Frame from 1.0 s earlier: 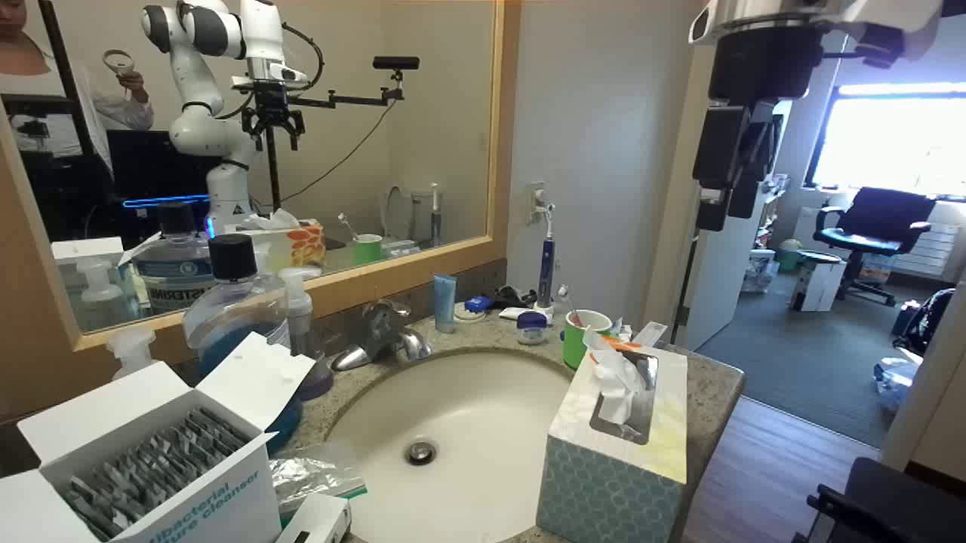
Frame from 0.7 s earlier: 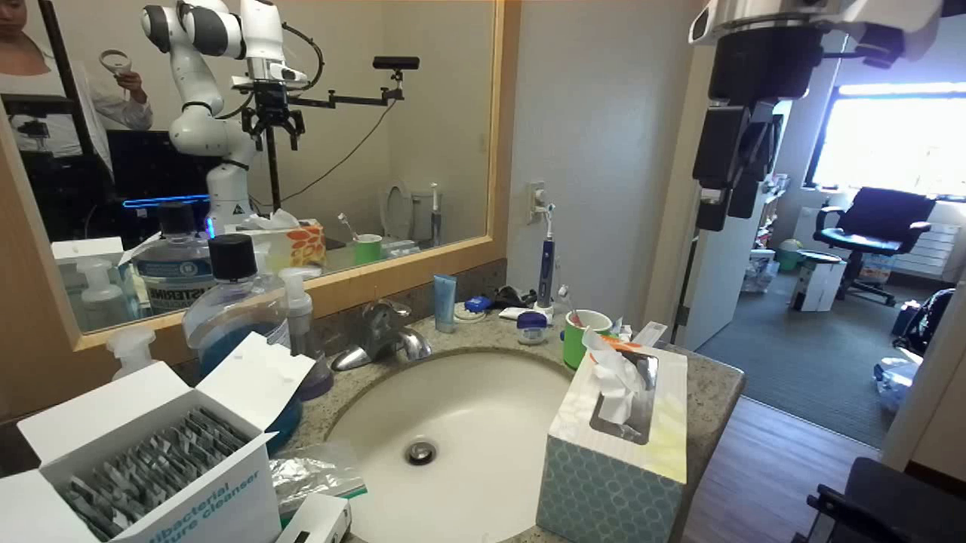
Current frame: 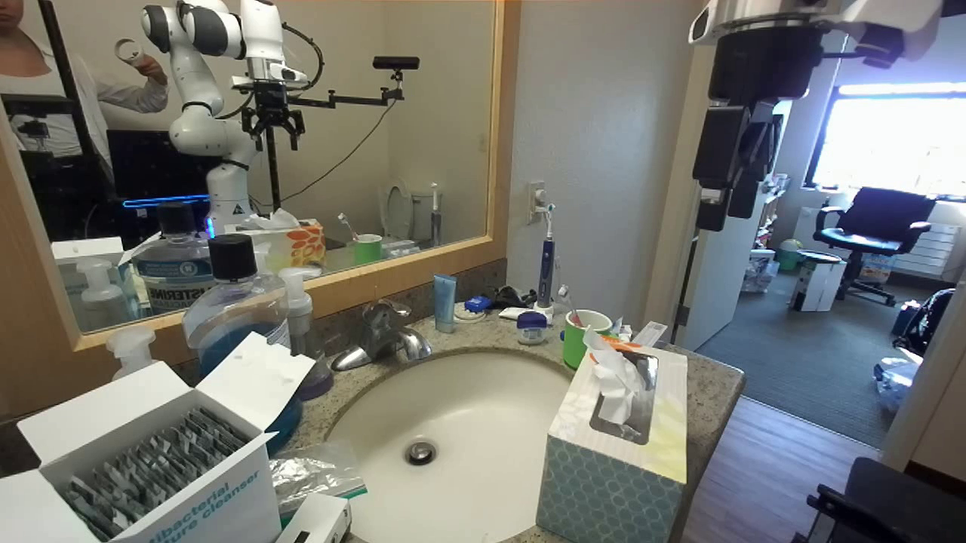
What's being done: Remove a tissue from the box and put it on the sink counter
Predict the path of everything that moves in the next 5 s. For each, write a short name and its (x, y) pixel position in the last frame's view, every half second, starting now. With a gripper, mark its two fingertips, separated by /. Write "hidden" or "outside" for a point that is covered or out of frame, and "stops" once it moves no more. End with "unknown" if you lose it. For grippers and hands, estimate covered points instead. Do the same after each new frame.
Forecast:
gripper: (734, 216)/(708, 228) (721, 236)/(688, 237) (670, 284)/(606, 255) (658, 288)/(572, 258) (685, 282)/(596, 265) (681, 302)/(594, 293) (679, 333)/(592, 327) (676, 354)/(592, 348) (662, 378)/(578, 371) (660, 385)/(580, 376) (638, 391)/(599, 386)

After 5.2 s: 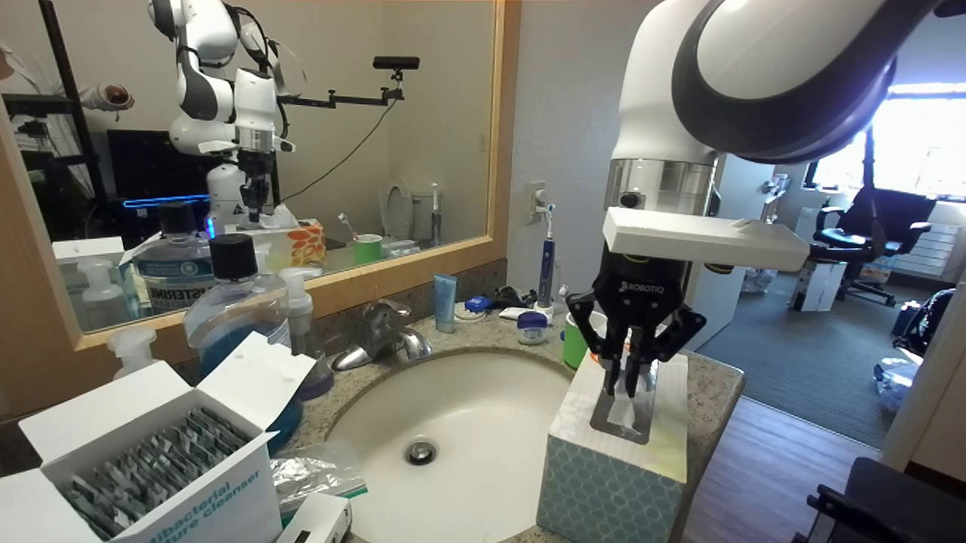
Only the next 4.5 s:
white tissue: (622, 386) (627, 366) (632, 346) (611, 315) (574, 276) (536, 237) (476, 316) (411, 425) (397, 465) (396, 489)
gripper: (626, 391)/(609, 389) (612, 367)/(611, 367) (636, 321)/(635, 321) (662, 215)/(661, 215) (688, 87)/(687, 86) (556, 100)/(555, 99) (445, 177)/(444, 176) (407, 290)/(406, 290) (427, 334)/(426, 334) (445, 341)/(410, 337)

